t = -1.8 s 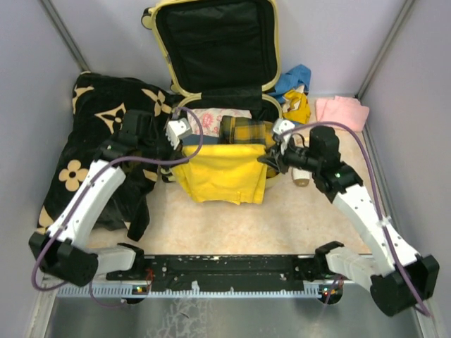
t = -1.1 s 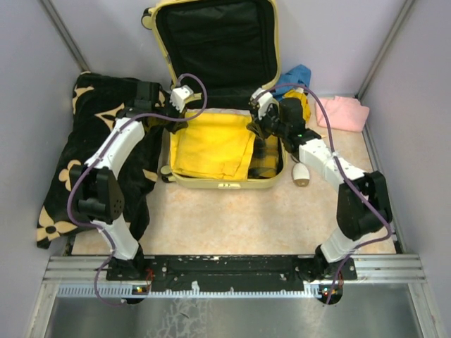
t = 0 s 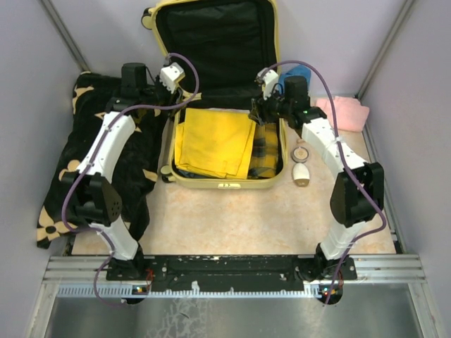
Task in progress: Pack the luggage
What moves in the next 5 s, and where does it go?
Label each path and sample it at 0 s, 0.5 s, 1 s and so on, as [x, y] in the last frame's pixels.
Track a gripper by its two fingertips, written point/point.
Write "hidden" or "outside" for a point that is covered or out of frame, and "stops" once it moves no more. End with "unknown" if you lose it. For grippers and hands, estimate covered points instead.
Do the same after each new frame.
folded pink cloth: [342, 113] [342, 113] [342, 113] [342, 113] [342, 113] [342, 114] [340, 124] [339, 133] [341, 134] [341, 134] [352, 130]
robot's left gripper: [178, 96]/[186, 104] [194, 127]/[199, 133] [191, 143]/[198, 150] [185, 131]/[197, 145] [182, 121]/[196, 135] [177, 115]/[192, 128] [178, 117]/[193, 130] stops
robot's right gripper: [249, 116]/[257, 109] [239, 137]/[244, 133] [244, 151]/[251, 144] [263, 133]/[280, 121] [319, 113]/[343, 114] [320, 111]/[340, 113] [320, 124]/[337, 125] [324, 130]/[344, 131] [317, 133]/[335, 129] [327, 133]/[328, 133] [350, 126]/[350, 126]

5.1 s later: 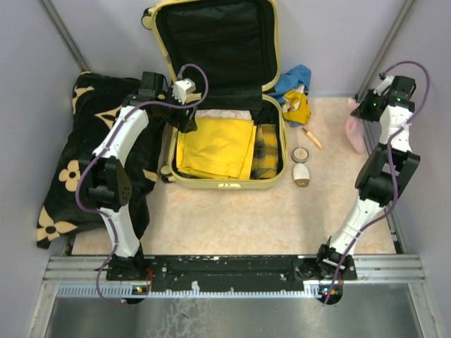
folded pink cloth: [356, 128] [316, 118] [280, 124] [262, 140] [251, 151] stops
small round cosmetic jar: [300, 154] [300, 154] [300, 154] hidden [300, 154] [300, 154] [300, 154] [300, 154] [300, 154] [301, 150] [298, 137]
robot's left gripper: [182, 116]/[196, 128] [181, 115]/[196, 126] [179, 121]/[194, 132] [178, 126]/[192, 136] [182, 129]/[194, 140] [214, 124]/[221, 138] [237, 144]/[241, 157] [233, 136]/[238, 154] [228, 133]/[235, 151] [227, 131]/[235, 149] [221, 129]/[229, 146]
robot's right gripper: [352, 115]/[352, 115] [315, 103]/[315, 103] [260, 113]/[260, 113] [251, 140]/[251, 140] [229, 142]/[237, 147] [259, 125]/[272, 127] [296, 134]/[310, 134] [299, 163]/[315, 162] [294, 162]/[311, 159] [296, 157]/[309, 154] [296, 137]/[309, 133]

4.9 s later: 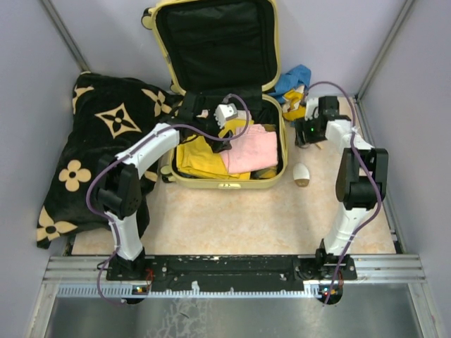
small round cosmetic jar: [303, 141] [271, 111] [260, 115] [260, 118] [260, 119] [260, 119] [260, 119] [260, 119] [260, 119] [260, 119] hidden
white bottle with brown cap: [301, 175] [301, 175] [301, 175] [301, 175] [301, 175] [301, 175] [301, 174] [302, 173] [307, 165] [280, 126] [267, 119]
robot's left gripper: [222, 129]/[231, 147] [215, 126]/[225, 143] [213, 123]/[223, 140] [211, 123]/[221, 140] [212, 125]/[221, 142] [210, 125]/[219, 143] [206, 125]/[216, 142] [207, 124]/[217, 141] [205, 123]/[215, 140] [202, 120]/[213, 135] [199, 118]/[211, 133]
robot's right gripper: [297, 144]/[310, 141] [266, 108]/[279, 103] [251, 117]/[266, 111] [267, 109]/[287, 102] [295, 155]/[317, 151] [297, 177]/[318, 178] [294, 181]/[312, 181] [294, 172]/[310, 172] [301, 170]/[316, 170] [276, 116]/[292, 111] [256, 120]/[270, 115]

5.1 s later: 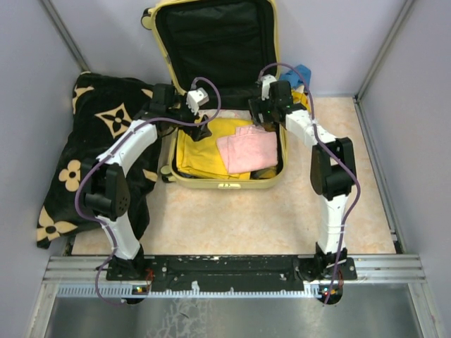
slim beige cosmetic tube: hidden hidden [313, 138] [313, 138] [315, 137] [304, 131] [283, 126] [261, 120] [256, 119] stops
robot's left gripper: [199, 118]/[211, 133] [199, 117]/[211, 131] [200, 115]/[212, 130] [200, 115]/[211, 130] [200, 116]/[211, 130] [192, 110]/[205, 122] [159, 90]/[176, 98] [140, 69]/[159, 73] [150, 53]/[164, 58] [157, 46]/[168, 51] [165, 50]/[165, 50]
robot's right gripper: [254, 119]/[272, 113] [276, 106]/[297, 100] [312, 125]/[324, 123] [306, 136]/[313, 134] [308, 139]/[311, 138] [292, 101]/[294, 100] [256, 112]/[259, 110] [255, 112]/[271, 104] [281, 99]/[300, 92] [287, 101]/[308, 94] [291, 100]/[313, 94]

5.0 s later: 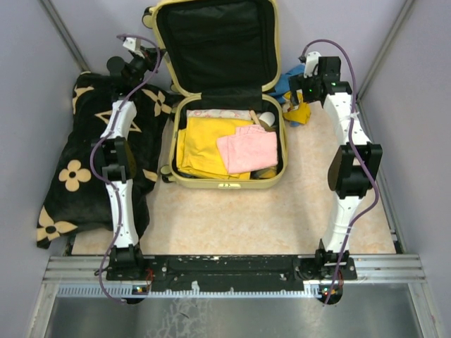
folded yellow garment: [216, 149] [216, 149] [216, 149] [216, 149] [216, 151] hidden hidden hidden [248, 159] [247, 159] [240, 156]
pale yellow hard-shell suitcase: [221, 94] [221, 98] [221, 103] [223, 115] [227, 132] [229, 134] [229, 135] [232, 136] [254, 142] [253, 141] [243, 138]
robot's left gripper: [164, 49]/[165, 49] [163, 58]/[163, 58] [162, 71]/[162, 71] [166, 87]/[166, 87] [162, 126]/[162, 126] [151, 150]/[154, 161] [151, 125]/[156, 136] [177, 150]/[177, 159] [227, 176]/[226, 188] [189, 129]/[194, 140] [164, 119]/[172, 127]
robot's right gripper: [291, 100]/[312, 94] [283, 97]/[304, 93] [281, 78]/[302, 69] [278, 79]/[299, 64] [295, 140]/[315, 123] [298, 171]/[317, 155] [306, 159]/[320, 159] [299, 182]/[306, 186] [298, 186]/[304, 190] [299, 178]/[303, 182] [299, 157]/[303, 160]

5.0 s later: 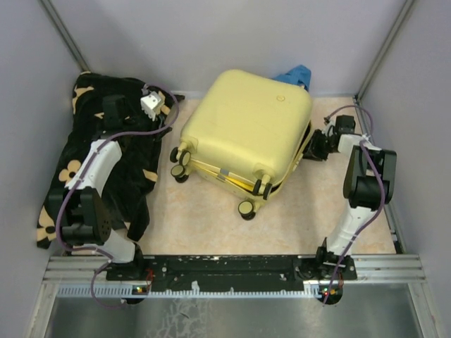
folded yellow garment: [241, 156] [240, 148] [250, 145] [252, 144] [252, 144] [252, 144] hidden hidden hidden hidden hidden
pale yellow hard-shell suitcase: [245, 139] [239, 134] [245, 130] stops
robot's left gripper: [164, 120]/[171, 128] [178, 148]/[183, 156] [209, 157]/[213, 165] [195, 153]/[201, 162] [198, 154]/[203, 162] [190, 161]/[197, 168] [194, 172]/[198, 181] [206, 166]/[208, 174] [213, 170]/[213, 171] [214, 172]/[214, 172] [223, 188]/[223, 188]
robot's right gripper: [298, 155]/[302, 157] [283, 124]/[286, 125] [294, 99]/[307, 99] [317, 113]/[337, 107] [297, 153]/[315, 143] [308, 147]/[317, 141] [308, 155]/[318, 149] stops

